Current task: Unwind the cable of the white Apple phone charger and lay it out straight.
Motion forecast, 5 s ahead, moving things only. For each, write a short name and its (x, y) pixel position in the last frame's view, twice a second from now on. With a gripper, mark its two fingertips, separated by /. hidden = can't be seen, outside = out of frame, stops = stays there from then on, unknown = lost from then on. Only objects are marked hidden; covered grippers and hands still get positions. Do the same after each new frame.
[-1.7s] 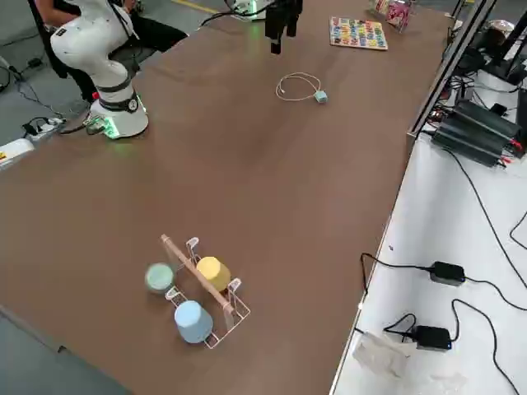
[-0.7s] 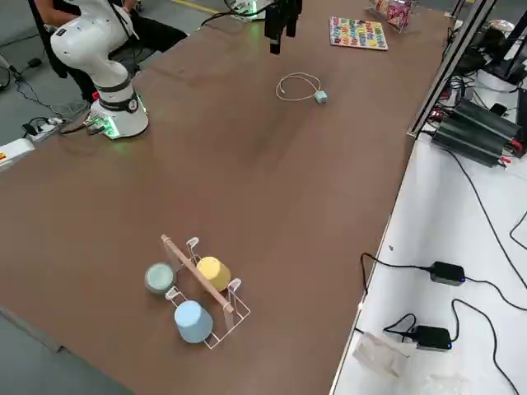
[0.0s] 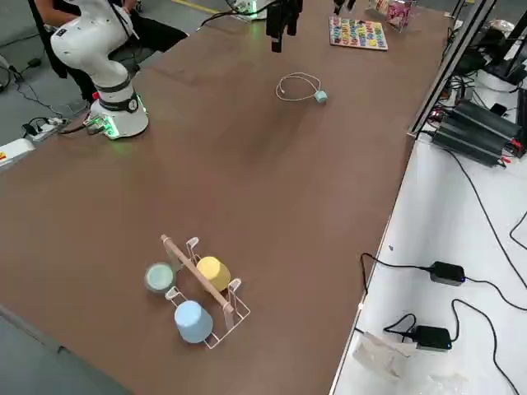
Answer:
white phone charger with cable: (303, 88) (303, 88) (303, 88) (303, 88) (303, 88) (303, 87) (304, 86) (305, 85) (304, 82) (303, 78) (301, 76)
robot's left gripper: (337, 12)/(349, 7) (319, 49)/(330, 44) (309, 72)/(318, 68) (310, 76)/(317, 73) (310, 76)/(317, 73) (310, 77)/(316, 75) (313, 77)/(314, 76) (316, 72)/(316, 72) (317, 46)/(317, 45) (312, 27)/(312, 27) (295, 25)/(296, 24)
robot's right gripper: (277, 51)/(291, 36) (277, 51)/(291, 35) (278, 51)/(291, 35) (279, 52)/(292, 36) (279, 50)/(296, 36) (280, 51)/(303, 39) (284, 56)/(308, 48) (286, 60)/(310, 53) (288, 63)/(313, 56) stops

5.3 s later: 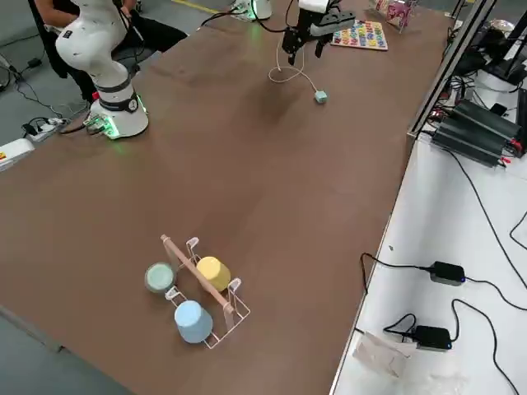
white phone charger with cable: (298, 76) (306, 75) (308, 73) (307, 71) (306, 70) (301, 69) (293, 70) (289, 70) stops
robot's left gripper: (298, 34)/(298, 34) (313, 31)/(314, 31) (317, 16)/(317, 16) outside outside outside outside outside outside outside outside
robot's right gripper: (292, 63)/(316, 56) (292, 63)/(316, 57) (294, 64)/(318, 59) (294, 65)/(318, 59) (295, 65)/(319, 59) (299, 66)/(323, 60) (304, 76)/(328, 72) (305, 80)/(326, 76) (311, 83)/(328, 76) (315, 90)/(329, 81) (316, 94)/(326, 85)

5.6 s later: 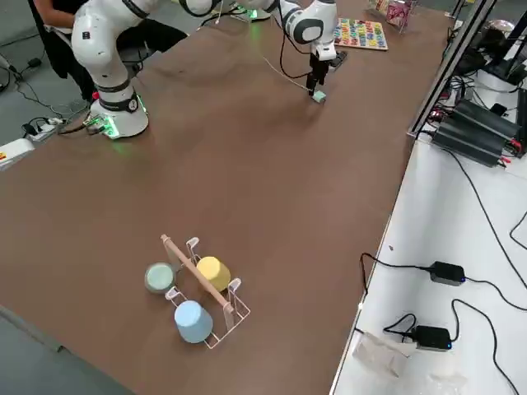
white phone charger with cable: (286, 72) (285, 72) (285, 71) (287, 72) (295, 77) (303, 82) (309, 87) (309, 92) (307, 95) (306, 95) (303, 92)
robot's right gripper: (312, 95)/(321, 85) (316, 99)/(324, 89) (318, 100)/(324, 93) (319, 100)/(323, 95) (331, 105)/(335, 100) (342, 119)/(344, 113) (352, 117)/(353, 110) (350, 124)/(351, 117) (348, 127)/(349, 120) (347, 129)/(348, 117) (354, 123)/(358, 109)

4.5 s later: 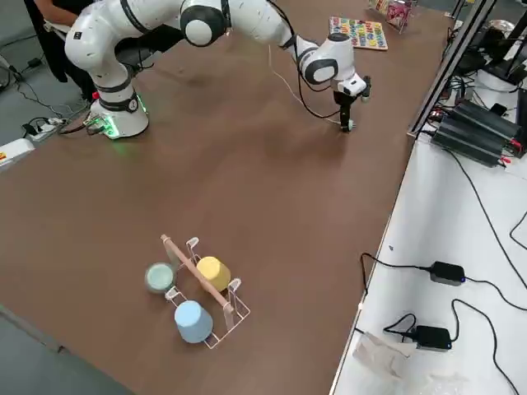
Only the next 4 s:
white phone charger with cable: (306, 95) (303, 92) (297, 95) stops
robot's right gripper: (347, 129)/(348, 117) (354, 123)/(358, 109) (356, 126)/(360, 112) (353, 132)/(356, 118) (355, 133)/(354, 117) (342, 134)/(339, 113) (299, 105)/(307, 87) (271, 75)/(287, 61) (275, 67)/(290, 53)

